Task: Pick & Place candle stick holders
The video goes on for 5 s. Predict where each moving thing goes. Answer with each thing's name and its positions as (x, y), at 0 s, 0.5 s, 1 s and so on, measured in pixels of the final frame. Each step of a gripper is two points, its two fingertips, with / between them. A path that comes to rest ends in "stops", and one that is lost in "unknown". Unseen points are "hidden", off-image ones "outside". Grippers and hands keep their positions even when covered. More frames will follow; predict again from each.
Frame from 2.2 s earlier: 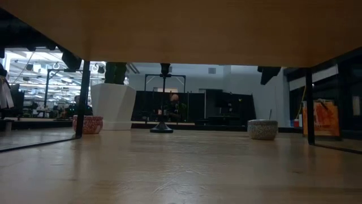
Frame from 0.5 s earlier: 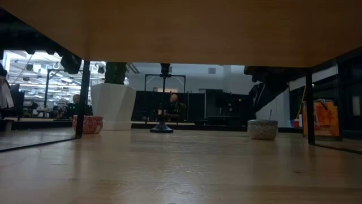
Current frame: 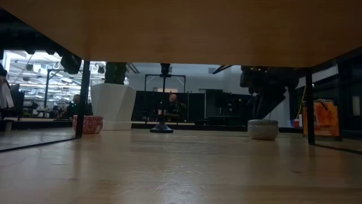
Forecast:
robot's left gripper: (97, 38)/(97, 38) (97, 38)/(97, 37) (97, 38)/(97, 37) (99, 42)/(99, 41) (105, 25)/(105, 25) outside outside outside outside outside outside
robot's right gripper: (257, 119)/(253, 123) (282, 130)/(278, 133) (260, 111)/(256, 116) (259, 94)/(257, 97) (264, 72)/(264, 74) (282, 27)/(279, 32) outside outside outside outside outside

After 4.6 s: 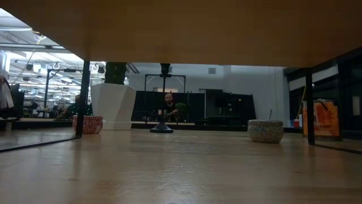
wooden shelf with black metal legs: (189, 34) (189, 34) (189, 34) (189, 35) (189, 35) (188, 36) (188, 36) (188, 36) (192, 37) (194, 38) (195, 39)
robot's right gripper: outside outside outside outside outside/(358, 12) (346, 16)/(339, 23) (347, 17)/(340, 23) (349, 16)/(341, 23) (351, 14)/(343, 21) outside outside

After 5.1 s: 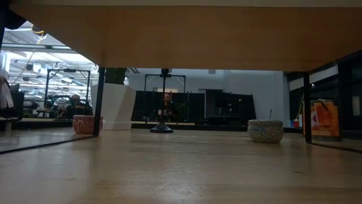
wooden shelf with black metal legs: (195, 39) (191, 43) (192, 52) (192, 61) (191, 66) stops
robot's left gripper: outside outside (39, 13)/(39, 12) (55, 34)/(55, 34) (63, 40)/(63, 40) outside outside outside outside outside outside
robot's right gripper: outside outside outside (355, 25)/(348, 30) (333, 41)/(329, 44) outside outside outside outside outside (307, 15)/(303, 16)

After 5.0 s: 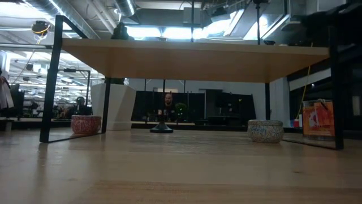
robot's left gripper: outside outside outside outside outside outside outside outside outside (134, 10)/(137, 8) (136, 24)/(139, 22)
robot's right gripper: (307, 15)/(303, 16) (292, 35)/(290, 36) (310, 29)/(305, 30) (310, 27)/(305, 29) (300, 29)/(295, 31) (292, 35)/(289, 36) (285, 40)/(282, 41) (287, 14)/(285, 16) (287, 3)/(286, 5) (290, 12)/(289, 13) (290, 13)/(289, 14)

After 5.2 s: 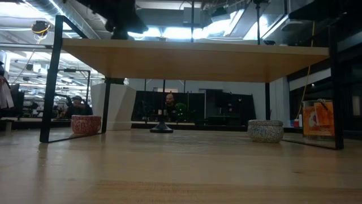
black candlestick holder: (163, 102) (163, 102) (163, 102) (163, 102) (162, 102) (161, 101) (159, 97) (157, 79) (149, 44) (146, 28) (137, 19)
robot's left gripper: (144, 32)/(147, 31) (152, 56)/(159, 56) (155, 77)/(163, 77) (161, 83)/(169, 84) (164, 83)/(168, 83) (166, 83)/(166, 83) (168, 80)/(169, 80) (163, 58)/(164, 58) (147, 24)/(147, 24) (148, 5)/(148, 5) outside

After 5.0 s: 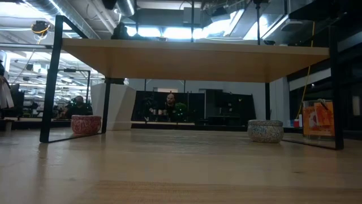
black candlestick holder: (137, 19) (135, 20) (132, 24) (128, 24) stops
robot's left gripper: outside (139, 2)/(138, 2) (136, 9)/(136, 8) (136, 10)/(136, 7) (135, 8)/(135, 1) (117, 12)/(116, 5) (88, 41)/(88, 35) (67, 78)/(68, 76) (75, 89)/(76, 88) (74, 93)/(71, 92) (72, 104)/(68, 107)

